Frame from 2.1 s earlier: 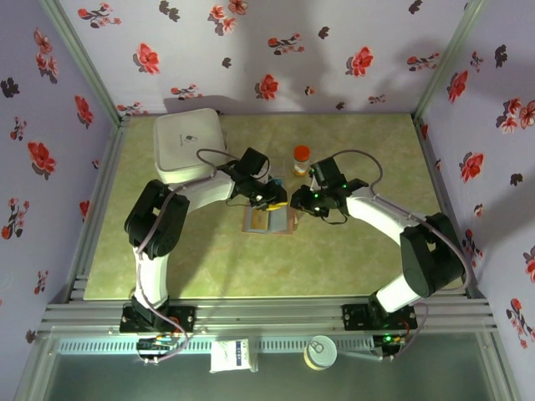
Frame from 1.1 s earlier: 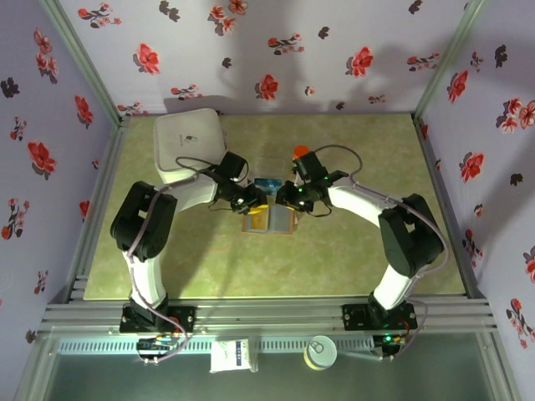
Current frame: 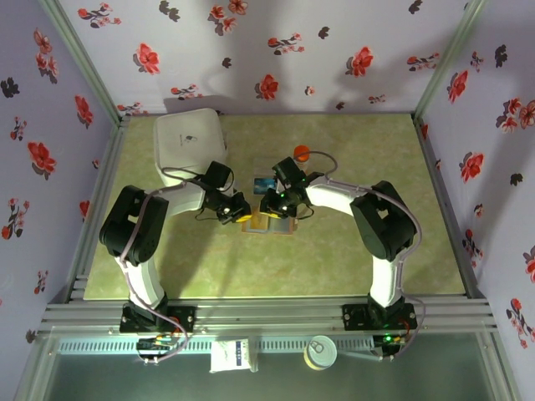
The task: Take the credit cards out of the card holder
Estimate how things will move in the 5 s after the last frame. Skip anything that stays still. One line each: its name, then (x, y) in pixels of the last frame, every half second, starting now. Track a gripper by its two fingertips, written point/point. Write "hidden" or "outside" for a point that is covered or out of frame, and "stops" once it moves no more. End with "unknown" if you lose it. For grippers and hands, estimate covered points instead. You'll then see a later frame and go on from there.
robot's right gripper: (262, 212)/(269, 214) (262, 213)/(267, 215) (264, 214)/(270, 216) (265, 215)/(271, 216) (262, 217)/(267, 218) (267, 217)/(273, 219) (268, 215)/(274, 217) (270, 215)/(276, 217) (269, 216)/(275, 218) (268, 215)/(271, 216) (273, 214)/(275, 215)

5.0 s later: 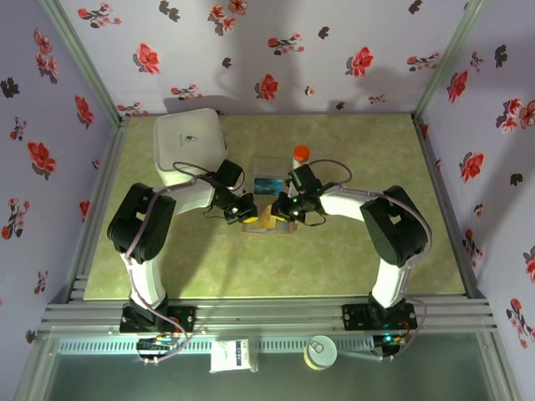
first gold credit card: (267, 217) (277, 218) (279, 207) (280, 193) (275, 170) (269, 168) (267, 170) stops
robot's left gripper: (256, 218)/(256, 218) (256, 218)/(256, 218) (252, 210)/(252, 210) (245, 215)/(245, 215) (242, 214)/(242, 214) stops
robot's right gripper: (273, 214)/(275, 215) (280, 214)/(281, 215) (281, 206)/(281, 206) (282, 192)/(282, 191) (276, 167)/(276, 167) (268, 165)/(268, 165) (270, 173)/(270, 171) (269, 165)/(270, 162) (270, 166)/(270, 166) (269, 168)/(270, 168) (266, 167)/(269, 163)

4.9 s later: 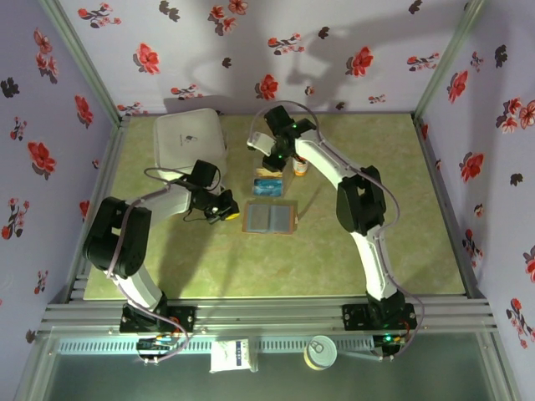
robot's left gripper: (238, 214)/(238, 214) (242, 212)/(242, 212) (247, 216)/(247, 216) (246, 218)/(246, 218) (245, 219)/(245, 219) (245, 220)/(245, 220) (245, 219)/(245, 219) (245, 218)/(245, 218) (245, 218)/(245, 218) (244, 217)/(244, 217) (254, 213)/(258, 210)
robot's right gripper: (268, 167)/(270, 163) (262, 181)/(267, 179) (263, 211)/(269, 212) (260, 214)/(266, 216) (260, 215)/(265, 217) (265, 218)/(271, 220) (266, 218)/(271, 219) (260, 216)/(264, 218) (268, 217)/(272, 219) stops

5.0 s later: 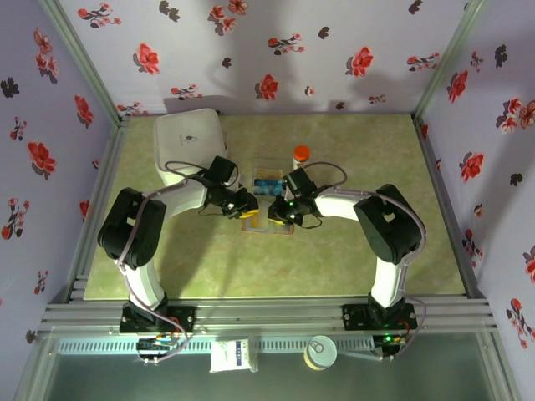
robot's left gripper: (254, 213)/(258, 210) (260, 215)/(265, 212) (263, 212)/(266, 210) (271, 209)/(275, 207) (279, 207)/(285, 204) (279, 206)/(286, 203) (262, 211)/(267, 207) (252, 213)/(255, 211) (250, 216)/(250, 216) stops
robot's right gripper: (270, 217)/(274, 219) (271, 218)/(275, 220) (273, 212)/(278, 214) (290, 203)/(295, 206) (295, 206)/(300, 209) (295, 207)/(301, 210) (281, 207)/(287, 210) (267, 208)/(272, 210) (263, 212)/(269, 215) stops

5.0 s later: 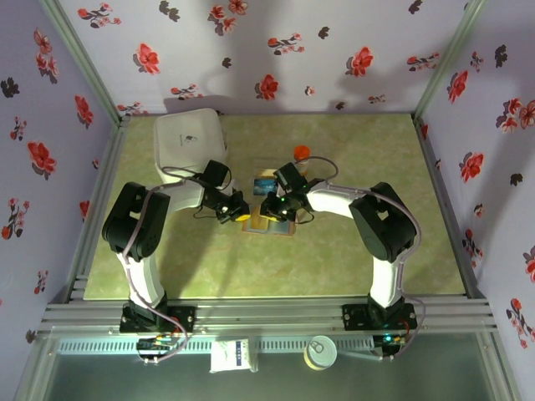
second gold credit card: (260, 219) (264, 220) (264, 220) (264, 220) (264, 220) (264, 220) (264, 219) (268, 218) (272, 216) (273, 204) (274, 192)
robot's right gripper: (263, 215)/(268, 217) (266, 216)/(272, 217) (266, 216)/(272, 217) (268, 210)/(274, 212) (269, 213)/(275, 215) (269, 216)/(275, 218) (266, 215)/(271, 217) (271, 216)/(273, 217) (278, 216)/(279, 216) (279, 207)/(280, 207) (280, 191)/(280, 191)

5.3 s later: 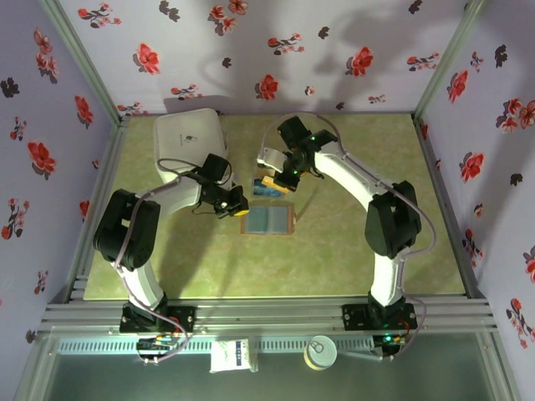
second gold credit card: (275, 185) (273, 179) (270, 174) stops
robot's right gripper: (278, 182)/(278, 182) (273, 164)/(273, 164) (271, 169)/(271, 168) (270, 172)/(271, 170) (257, 181)/(260, 180) (255, 206)/(261, 207) (252, 211)/(258, 213) (255, 216)/(261, 218) (260, 220)/(266, 221) (265, 220)/(270, 221) (265, 219)/(270, 221)

